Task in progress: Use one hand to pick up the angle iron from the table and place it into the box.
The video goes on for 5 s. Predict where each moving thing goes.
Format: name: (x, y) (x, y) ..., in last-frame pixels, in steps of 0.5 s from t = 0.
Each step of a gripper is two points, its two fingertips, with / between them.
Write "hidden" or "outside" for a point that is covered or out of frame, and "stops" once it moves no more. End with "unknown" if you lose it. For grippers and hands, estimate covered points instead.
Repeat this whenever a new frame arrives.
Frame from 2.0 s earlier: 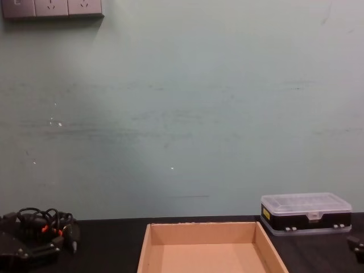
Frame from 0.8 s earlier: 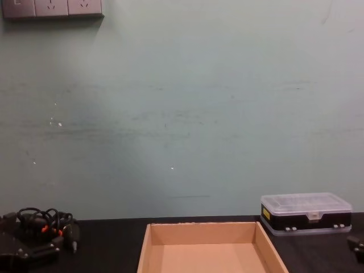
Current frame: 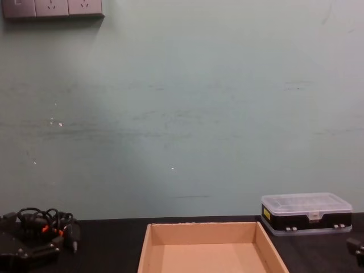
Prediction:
silver slotted angle bracket: hidden hidden hidden hidden hidden hidden hidden hidden hidden (271, 233) (242, 239)
robot's right gripper: (353, 246)/outside outside outside outside outside outside outside outside outside (271, 225)/(279, 214) (232, 222)/(240, 214)

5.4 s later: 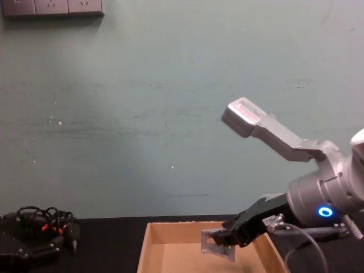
silver slotted angle bracket: (218, 244) (219, 242) (214, 263) stops
robot's right gripper: (217, 239)/(225, 230) (218, 237)/(226, 228) (212, 243)/(231, 222) (209, 244)/(234, 216) (229, 238)/(254, 205) outside/(287, 246) outside outside outside outside outside

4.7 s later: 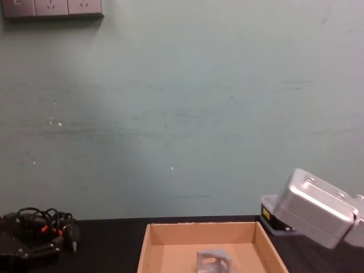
silver slotted angle bracket: hidden hidden hidden hidden hidden (262, 240) (250, 241) (242, 246) (241, 248) (243, 252) (245, 257)
robot's right gripper: outside outside outside outside outside/(282, 262) (268, 251)/(279, 232) (248, 251)/(259, 234) (240, 258)/(252, 242) (238, 259)/(252, 240) (234, 265)/(257, 234) (231, 260)/(255, 230)

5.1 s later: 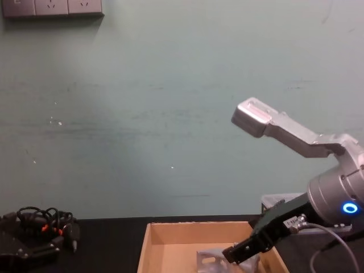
robot's right gripper: (228, 257)/(251, 226) (201, 256)/(227, 222) outside/(213, 265) outside outside outside outside outside outside outside outside

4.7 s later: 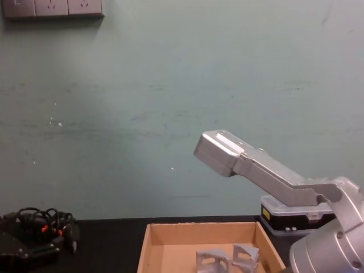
silver slotted angle bracket: hidden hidden hidden (179, 245) (176, 264) (182, 269) stops
robot's right gripper: outside outside (210, 216)/(212, 214) (190, 238)/(193, 235) (187, 253)/(190, 251) (185, 256)/(191, 250) (176, 263)/(196, 244) (186, 248)/(216, 218) (198, 226)/(232, 194) (214, 226)/(252, 189) (216, 230)/(255, 193)

